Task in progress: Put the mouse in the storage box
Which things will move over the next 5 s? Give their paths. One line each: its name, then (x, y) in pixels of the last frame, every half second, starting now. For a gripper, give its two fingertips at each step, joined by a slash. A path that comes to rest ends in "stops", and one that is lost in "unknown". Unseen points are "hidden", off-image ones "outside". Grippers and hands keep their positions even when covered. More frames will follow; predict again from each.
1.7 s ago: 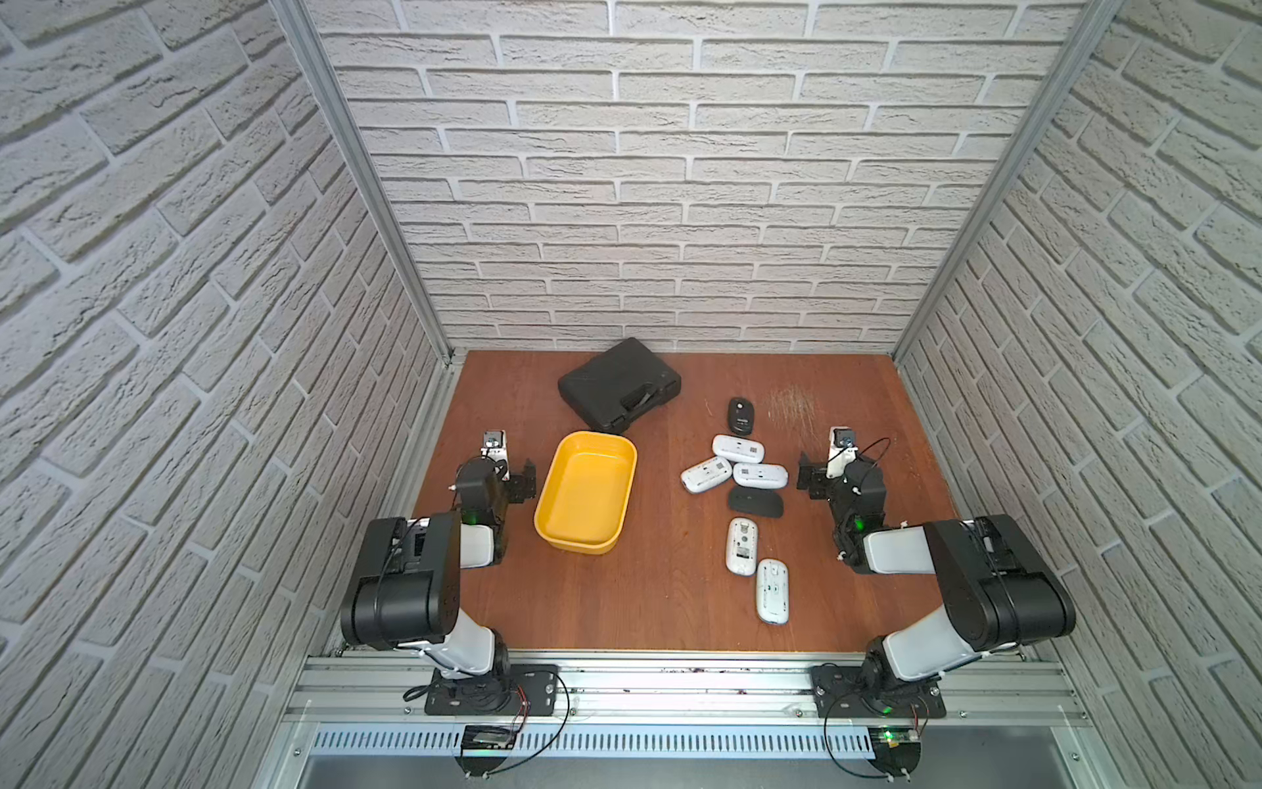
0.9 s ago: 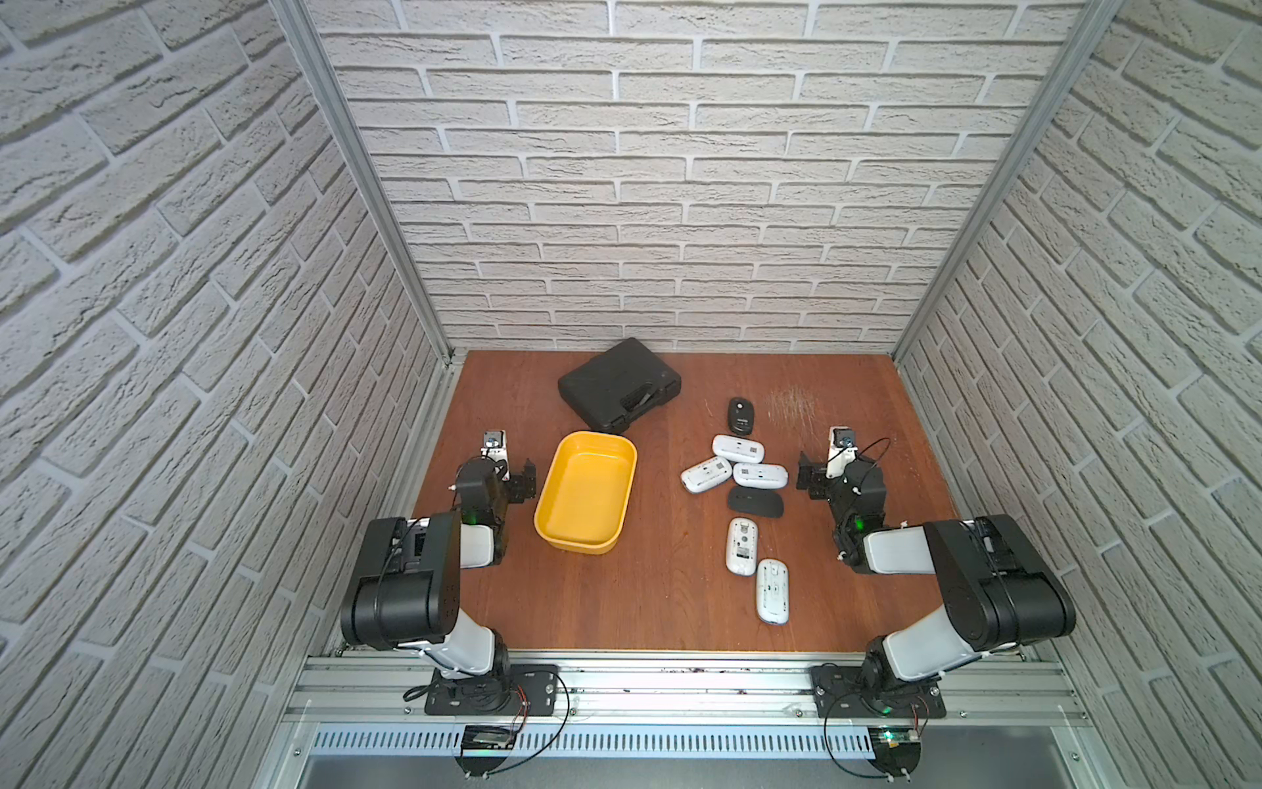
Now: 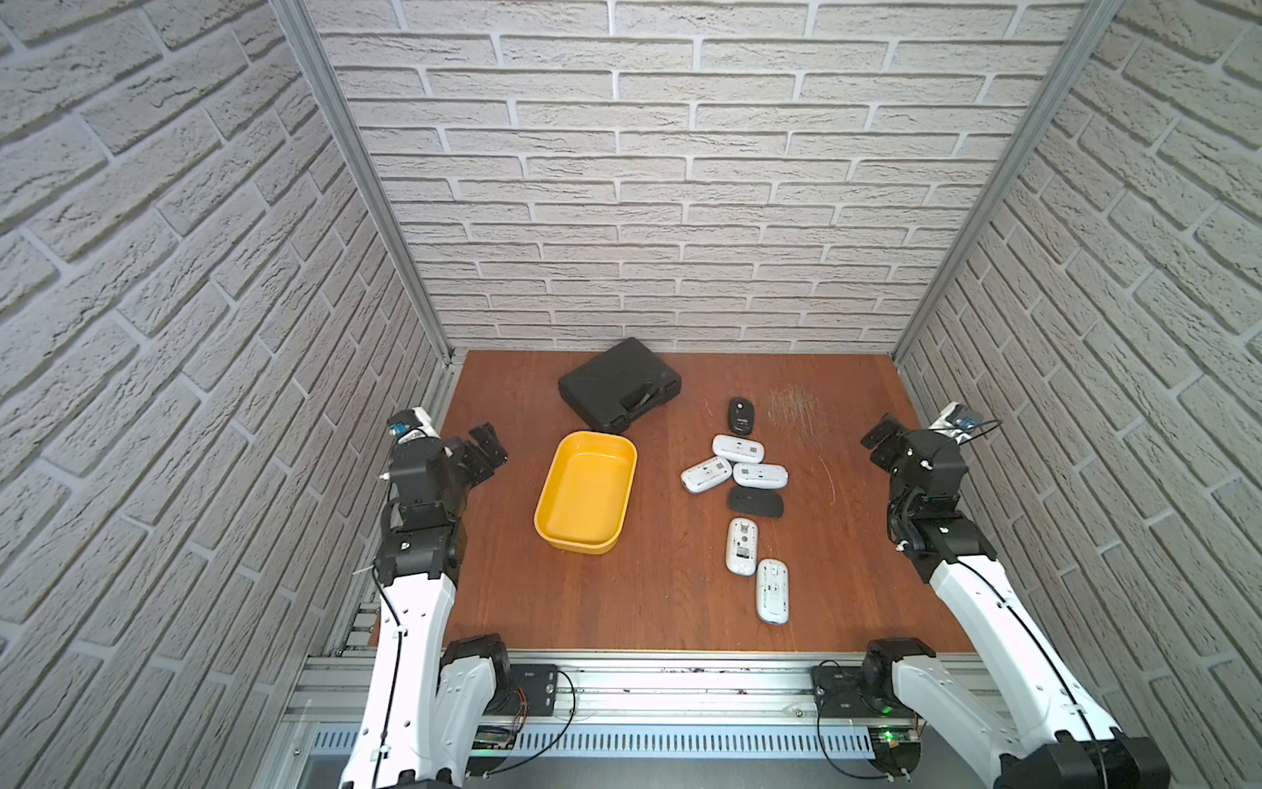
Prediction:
white mouse: (759, 475) (759, 475) hidden hidden (763, 472) (765, 472) (768, 469) (775, 467) (761, 467) (722, 480) (710, 485)
left gripper: (485, 424)/(505, 456) (477, 454)/(501, 470) (474, 465)/(500, 475) (475, 464)/(502, 474) (475, 464)/(503, 473) (475, 464)/(503, 473) (476, 464)/(503, 473) (504, 467)/(515, 484) (600, 474)/(589, 496) (684, 479)/(672, 499) (712, 481)/(703, 498)
right gripper: (864, 442)/(885, 416) (779, 473)/(788, 447) (741, 485)/(745, 460) (735, 485)/(739, 460) (738, 472)/(765, 472) (745, 473)/(782, 477) (748, 469)/(783, 477) (762, 470)/(785, 475) (749, 485)/(767, 482) (713, 506)/(728, 492) (698, 511)/(718, 492)

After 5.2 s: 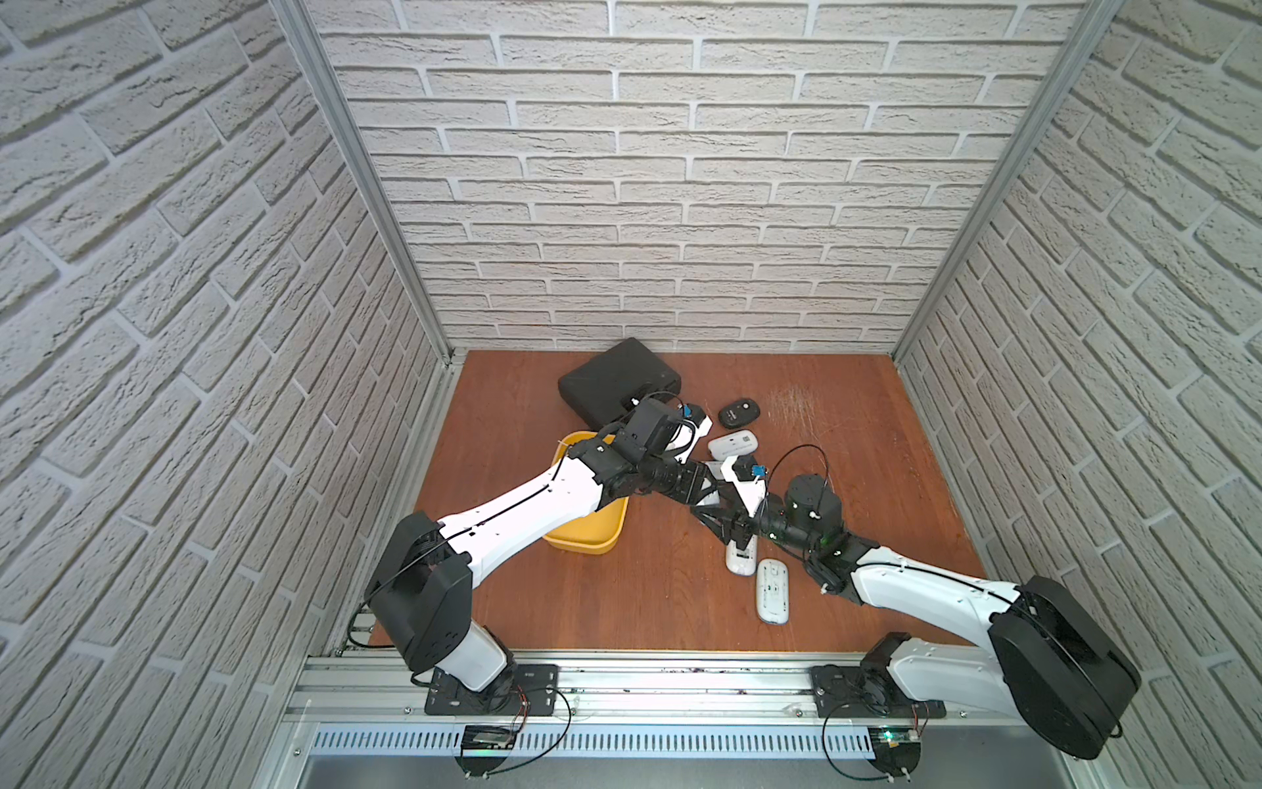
white mouse: (710, 485) (643, 473) (599, 465) (592, 464) hidden hidden hidden hidden hidden (578, 458) (578, 458)
left gripper: (716, 481)/(708, 497) (652, 473)/(640, 480) (608, 468)/(594, 469) (595, 468)/(581, 470) (596, 466)/(580, 473) (608, 469)/(585, 470) (612, 471)/(586, 470) (571, 467)/(562, 476) (530, 462)/(537, 481) (504, 460)/(522, 486) (508, 460)/(525, 486)
right gripper: (696, 511)/(718, 491) (696, 500)/(724, 476) (698, 492)/(728, 466) (700, 489)/(729, 464) (700, 489)/(728, 464) (700, 489)/(728, 464) (700, 489)/(727, 463) (697, 484)/(721, 463) (694, 480)/(716, 462) (698, 485)/(712, 463) (706, 490)/(713, 464)

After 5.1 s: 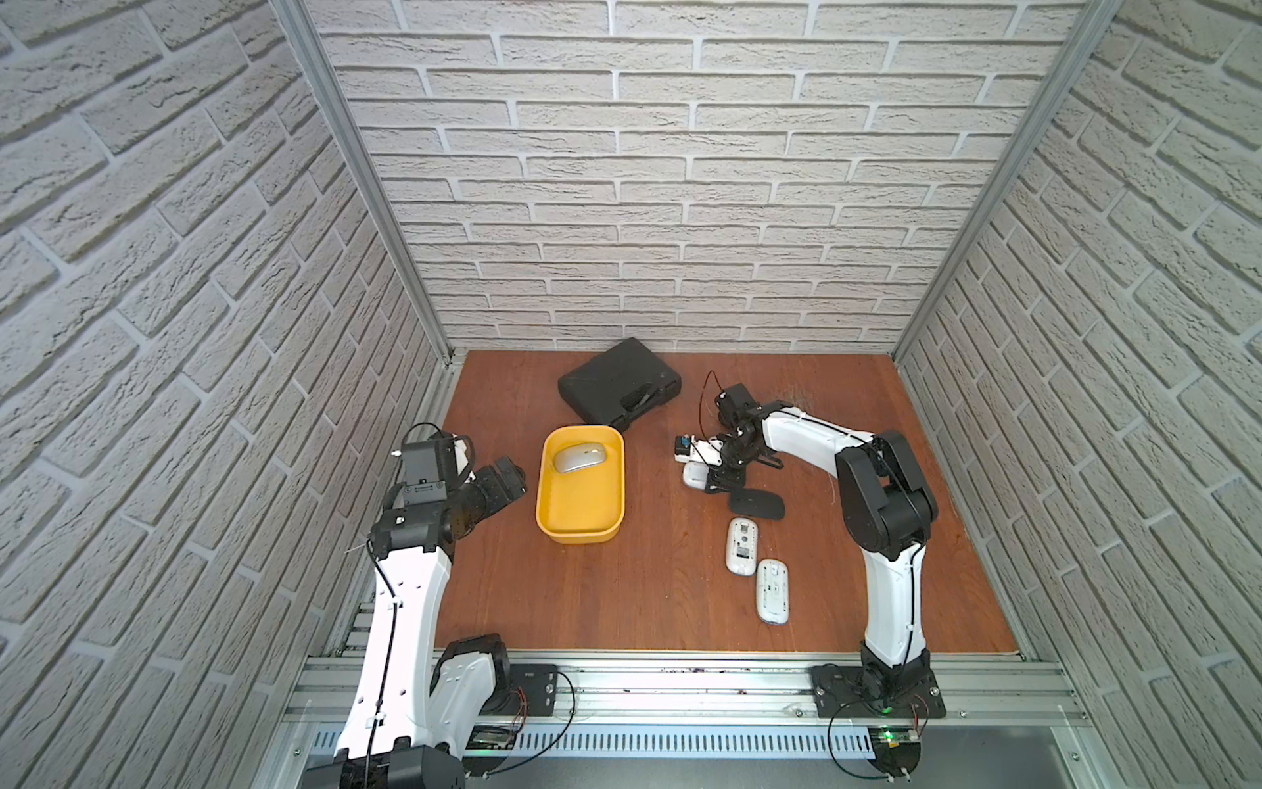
white mouse: (708, 475) (706, 456) (688, 489) (688, 487) (688, 487) (661, 485) (592, 478) hidden hidden hidden hidden
left gripper: (509, 460)/(527, 485) (566, 464)/(558, 485) (665, 469)/(649, 491) (685, 478)/(673, 496) (690, 479)/(678, 495) (668, 479)/(655, 491) (611, 479)/(597, 480) (606, 479)/(592, 478) (608, 481)/(593, 478) (620, 489)/(598, 482) (620, 489)/(596, 484)
right gripper: (708, 489)/(714, 464) (708, 471)/(720, 452) (680, 507)/(698, 487) (676, 504)/(695, 482) (674, 505)/(694, 479) (677, 503)/(698, 470) (682, 492)/(709, 462) (682, 491)/(710, 462) (682, 491)/(710, 462) (684, 488)/(712, 460) (697, 467)/(721, 443)

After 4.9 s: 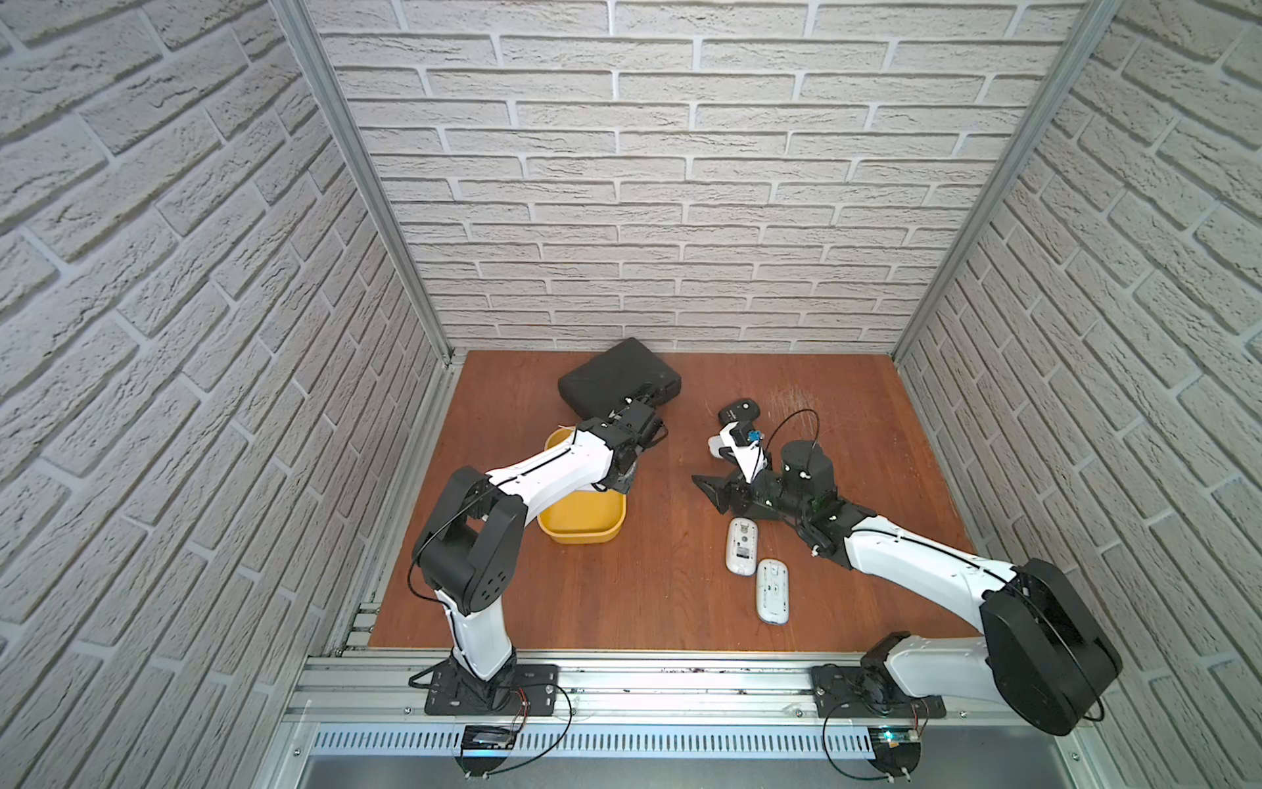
white mouse: (734, 444) (734, 444) (734, 444) (733, 445) (730, 451) (736, 454) (743, 458) (718, 471) (704, 480) stops
left gripper: (623, 489)/(599, 483) (607, 489)/(584, 489) (600, 506)/(574, 503) (594, 519)/(566, 515) (596, 521)/(566, 517) (598, 512)/(574, 516) (618, 474)/(613, 510) (663, 466)/(651, 494) (697, 465)/(682, 486) (708, 472)/(696, 489) (708, 477)/(698, 491)
right gripper: (692, 477)/(720, 452) (718, 428)/(726, 406) (711, 424)/(740, 432) (706, 424)/(751, 453) (710, 440)/(749, 460) (720, 451)/(750, 460) (727, 462)/(754, 466) (705, 485)/(729, 477) (691, 499)/(714, 483) stops

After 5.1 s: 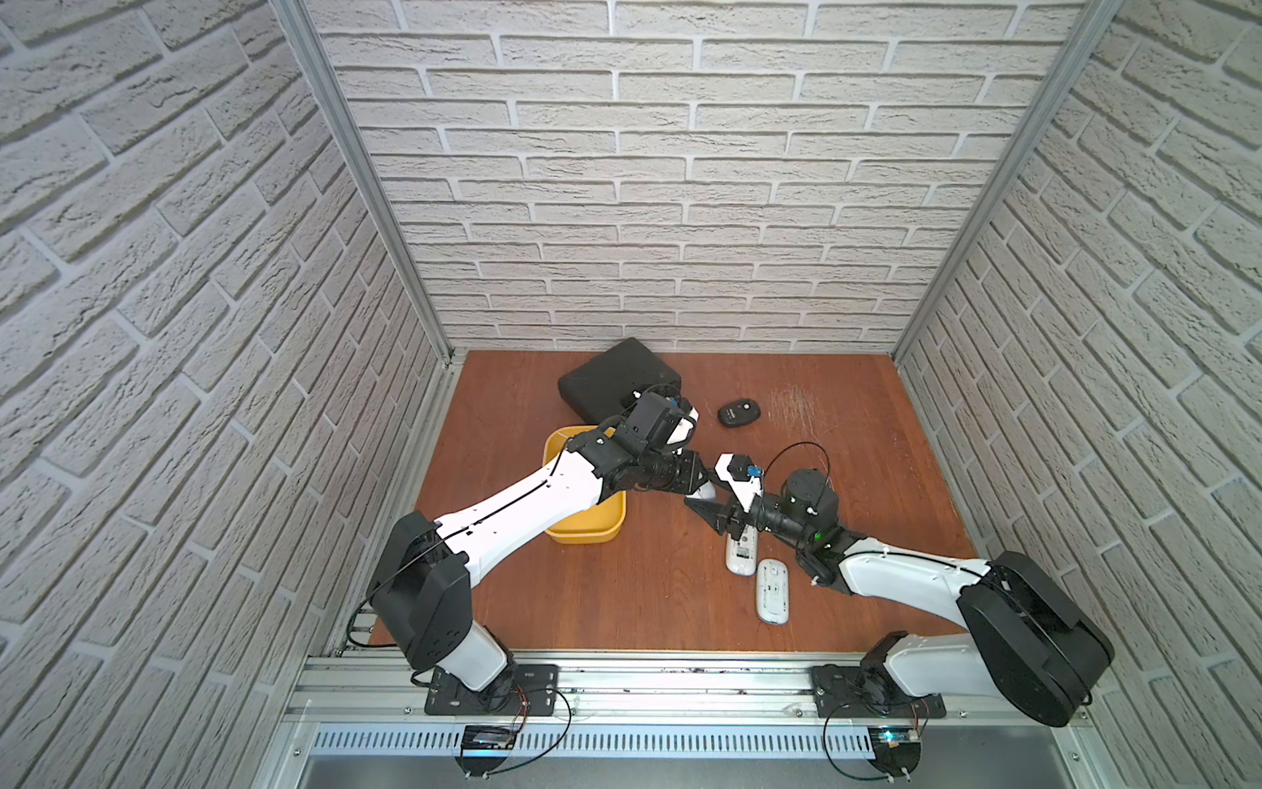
white mouse: (700, 485) (650, 488) (592, 490) (583, 501) (580, 507) stops
white mouse: (773, 590) (773, 590) (773, 590) (773, 590) (773, 590) (773, 590) (773, 590) (773, 590) (773, 590) (770, 587) (759, 511)
left gripper: (706, 477)/(696, 491) (660, 483)/(648, 491) (608, 496)/(593, 495) (602, 508)/(586, 505) (610, 516)/(584, 511) (623, 509)/(587, 509) (613, 478)/(601, 506) (613, 481)/(605, 514) (613, 483)/(606, 517) (617, 483)/(608, 516) (639, 471)/(625, 497)
right gripper: (684, 499)/(710, 473) (681, 498)/(702, 467) (683, 495)/(703, 464) (684, 491)/(706, 461) (687, 487)/(711, 459) (698, 484)/(722, 458) (751, 521)/(758, 492) (760, 582)/(764, 548) (750, 602)/(791, 602) (753, 597)/(786, 597) (743, 529)/(771, 525)

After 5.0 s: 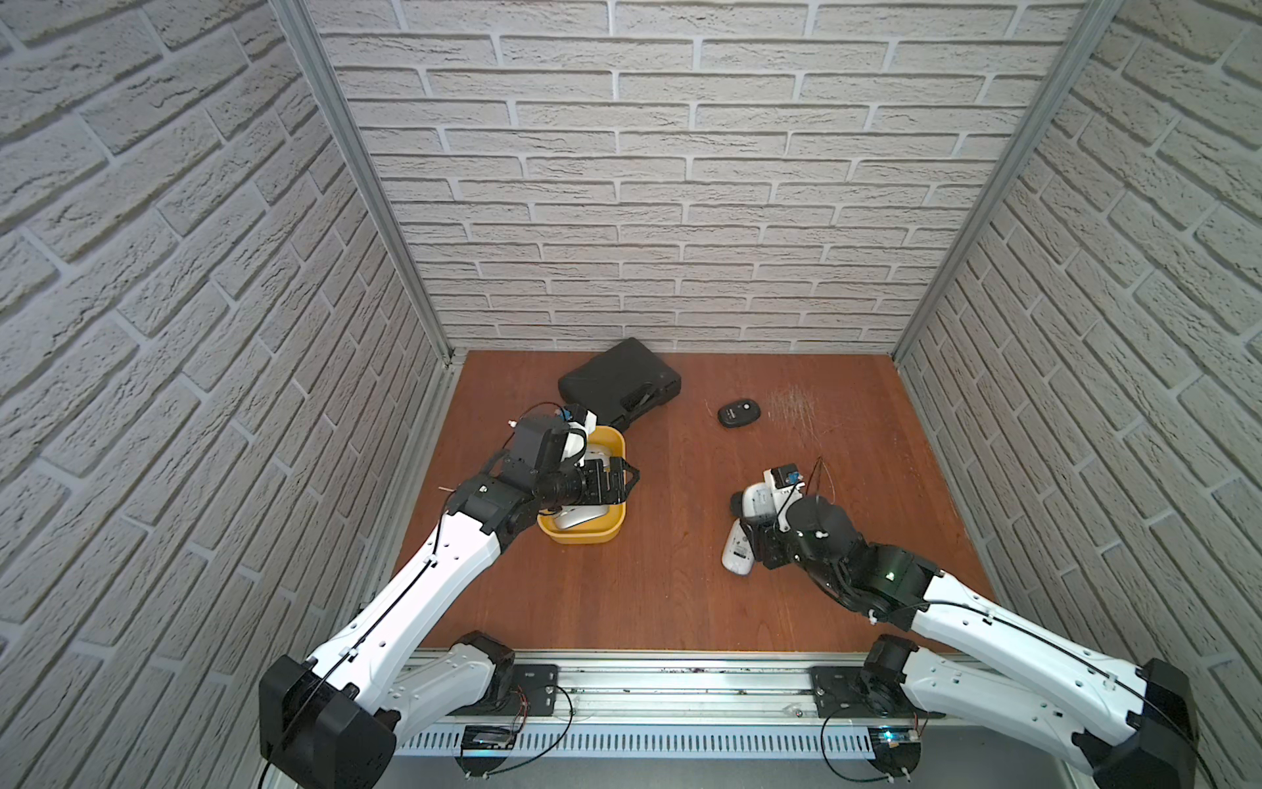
white mouse: (759, 511) (713, 507) (692, 507) (694, 509) (684, 504) (643, 485) hidden (588, 444) (588, 444) hidden hidden
left gripper: (639, 471)/(625, 497) (670, 470)/(653, 493) (694, 481)/(677, 502) (700, 495)/(688, 514) (689, 490)/(677, 507) (640, 467)/(629, 480) (598, 454)/(584, 456) (600, 446)/(586, 450) (605, 448)/(587, 451) (617, 456)/(591, 454) (617, 456)/(588, 456)
right gripper: (743, 529)/(771, 525) (700, 523)/(723, 513) (680, 523)/(702, 510) (676, 525)/(700, 508) (675, 524)/(698, 499) (677, 518)/(700, 484) (678, 514)/(702, 481) (678, 513)/(704, 479) (678, 513)/(704, 479) (683, 507)/(709, 477) (704, 475)/(734, 464)

